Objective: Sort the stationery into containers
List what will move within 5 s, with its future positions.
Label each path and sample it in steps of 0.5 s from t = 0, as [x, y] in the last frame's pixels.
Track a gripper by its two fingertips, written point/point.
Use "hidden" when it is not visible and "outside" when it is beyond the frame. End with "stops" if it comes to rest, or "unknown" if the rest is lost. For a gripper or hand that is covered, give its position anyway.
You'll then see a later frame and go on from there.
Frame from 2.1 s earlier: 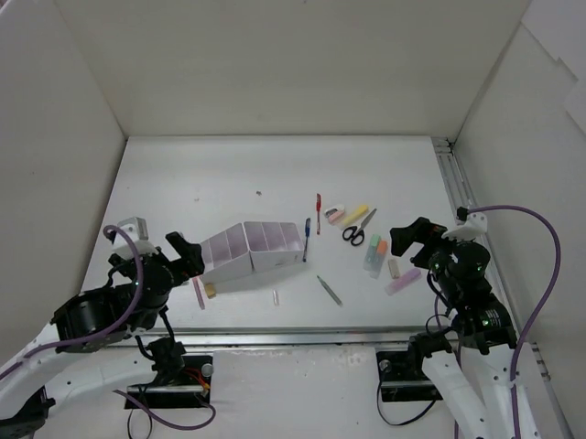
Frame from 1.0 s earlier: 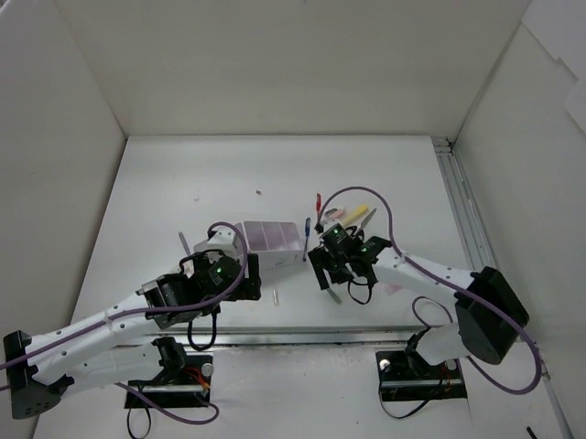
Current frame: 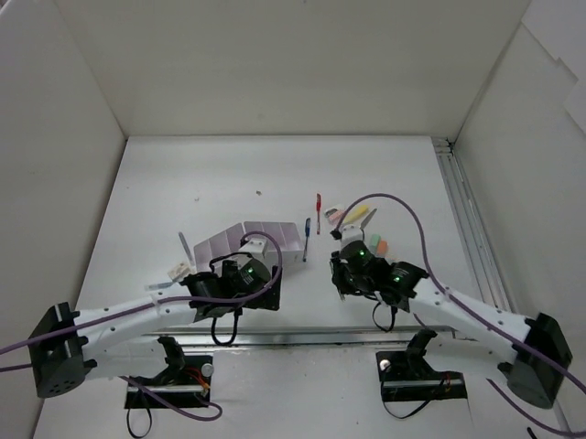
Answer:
slim green highlighter pen: [337, 281] [345, 281] [346, 281] [347, 281] [336, 276] [306, 265] [294, 255] [293, 247] [294, 242] [299, 240] [308, 231]
clear pen cap: hidden hidden hidden hidden [270, 211] [284, 214] [289, 216] [288, 218] [289, 219] [294, 219] [306, 216]
robot's left gripper: [249, 292]/[279, 296] [265, 296]/[286, 298] [269, 297]/[282, 298] [277, 293]/[278, 293] [286, 240]/[287, 240] [290, 211]/[292, 211] [289, 219]/[290, 219] [286, 217]/[287, 218] [291, 216]/[291, 217] [295, 219]/[296, 220] [309, 224]/[310, 224]
robot's right gripper: [334, 281]/[335, 280] [343, 281]/[344, 280] [343, 281]/[344, 280] [344, 281]/[345, 280] [341, 278]/[342, 277] [296, 266]/[297, 265] [291, 252]/[291, 251] [291, 247]/[292, 246] [292, 238]/[292, 237] [295, 236]/[296, 236] [306, 236]/[307, 235]

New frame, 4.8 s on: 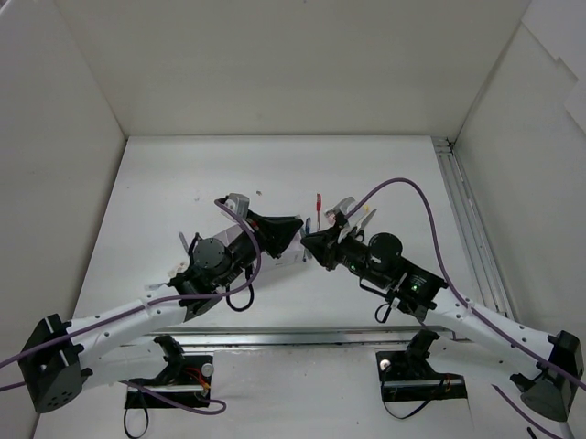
slim green highlighter pen: [305, 239] [314, 221] [328, 183] [312, 194] [273, 222] hidden hidden hidden hidden hidden hidden
clear pen cap: [299, 221] [315, 208] [338, 175] [318, 183] [273, 212] hidden hidden hidden hidden hidden hidden
slim purple highlighter pen: [186, 248] [186, 248] [186, 248] hidden [186, 248] [186, 248] [186, 248] [186, 248] [186, 248] [185, 247] [183, 224]
robot's left gripper: [302, 223]/[303, 224] [315, 228]/[315, 228] [314, 297]/[314, 297] [270, 253]/[298, 269] [163, 256]/[194, 239] [149, 267]/[176, 245] [151, 257]/[177, 236] [160, 243]/[183, 225] [175, 244]/[187, 235] [184, 242]/[184, 241] [166, 206]/[166, 206]
robot's right gripper: [303, 237]/[303, 237] [312, 238]/[313, 237] [337, 175]/[339, 174] [321, 192]/[322, 191] [265, 228]/[266, 227] [249, 240]/[251, 238] [247, 235]/[261, 221] [286, 222]/[317, 207] [322, 224]/[356, 217] [328, 226]/[362, 221] [312, 241]/[341, 225]

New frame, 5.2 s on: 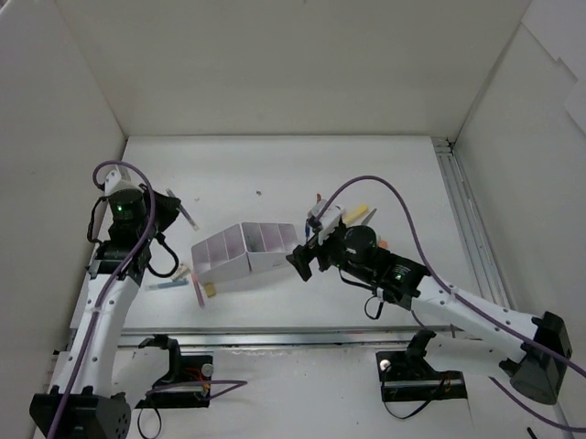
slim purple highlighter pen: [182, 209] [216, 215] [243, 219] [242, 215] hidden hidden hidden hidden hidden hidden hidden
robot's left gripper: [177, 201]/[178, 201] [227, 210]/[227, 210] [241, 211]/[242, 211] [235, 212]/[246, 209] [167, 254]/[194, 237] [153, 289]/[181, 265] [159, 289]/[186, 265] [168, 295]/[190, 273] [178, 308]/[195, 293] [187, 301]/[202, 293] [194, 299]/[203, 295]
robot's right gripper: [287, 256]/[310, 232] [246, 252]/[268, 227] [240, 241]/[252, 229] [248, 235]/[249, 234] [292, 229]/[293, 226] [287, 237]/[287, 235] [274, 241]/[273, 236] [266, 245]/[264, 210] [301, 196]/[328, 166] [308, 206]/[336, 179] [319, 202]/[349, 177]

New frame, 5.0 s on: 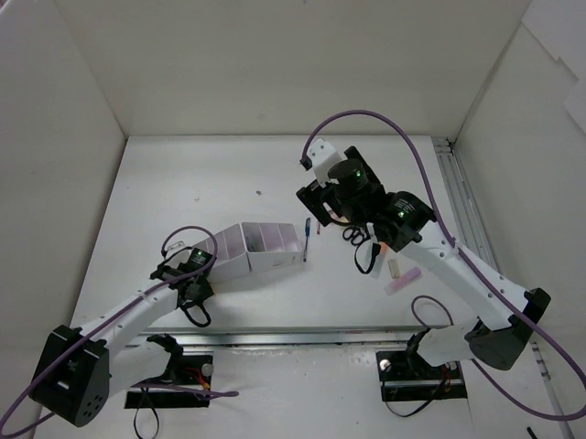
slim pink highlighter pen: hidden hidden [205, 293] [215, 283] [215, 283] [216, 282] [216, 280] [216, 284] [216, 286] hidden hidden
robot's left gripper: [195, 299]/[203, 295] [201, 297]/[201, 296] [205, 298]/[205, 298] [211, 302]/[222, 299] [204, 295]/[224, 282] [197, 293]/[216, 276] [202, 286]/[211, 277] [207, 293]/[214, 285] [204, 300]/[214, 290] [215, 298]/[218, 296] [245, 287]/[249, 286]
robot's right gripper: [320, 202]/[350, 177] [326, 202]/[357, 178] [329, 205]/[362, 180] [310, 222]/[340, 201] [313, 233]/[343, 216] [319, 228]/[350, 211] [319, 228]/[351, 211] [324, 225]/[357, 208] [328, 226]/[361, 210] [335, 224]/[369, 208] [338, 224]/[372, 208]

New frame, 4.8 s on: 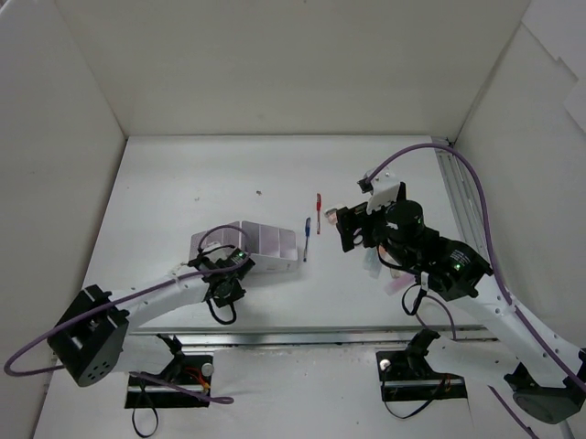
slim pink highlighter pen: hidden [216, 286] [216, 286] [216, 286] [216, 286] [216, 286] [216, 286] [215, 289] [217, 293] [217, 262] [241, 211]
robot's left gripper: [233, 299]/[236, 297] [225, 258]/[228, 257] [188, 243]/[192, 241] [179, 252]/[208, 242] [183, 303]/[206, 279] [193, 304]/[205, 282] [199, 301]/[206, 285] [203, 297]/[209, 285] [209, 301]/[209, 301] [215, 256]/[216, 256] [244, 199]/[245, 199]
robot's right gripper: [337, 224]/[371, 208] [338, 225]/[373, 209] [340, 225]/[374, 208] [341, 224]/[375, 208] [346, 226]/[381, 210] [352, 226]/[388, 211] stops

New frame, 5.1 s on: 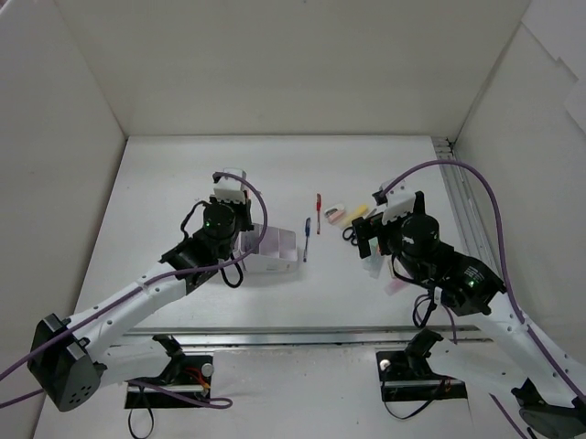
slim pink highlighter pen: [247, 201] hidden hidden [257, 241] stops
chunky orange-capped highlighter: [378, 259] [378, 259] [378, 259] [378, 259] [378, 259] [378, 259] [378, 259] [378, 258] [375, 251] [342, 209] [248, 205]
robot's left gripper: [247, 199]/[248, 199] [253, 216]/[254, 216] [228, 216]/[261, 217] [207, 236]/[240, 235] [201, 253]/[234, 250] [205, 246]/[237, 245] [204, 244]/[235, 241] [203, 245]/[234, 242] [197, 246]/[228, 242] [186, 253]/[217, 244] [162, 285]/[189, 263]
robot's right gripper: [356, 228]/[392, 213] [358, 231]/[393, 216] [356, 230]/[392, 217] [322, 229]/[353, 223] [343, 228]/[373, 232] [364, 248]/[393, 257] [373, 254]/[390, 260] [374, 259]/[382, 261] [375, 256]/[378, 257] [342, 214]/[346, 214] [241, 213]/[244, 210]

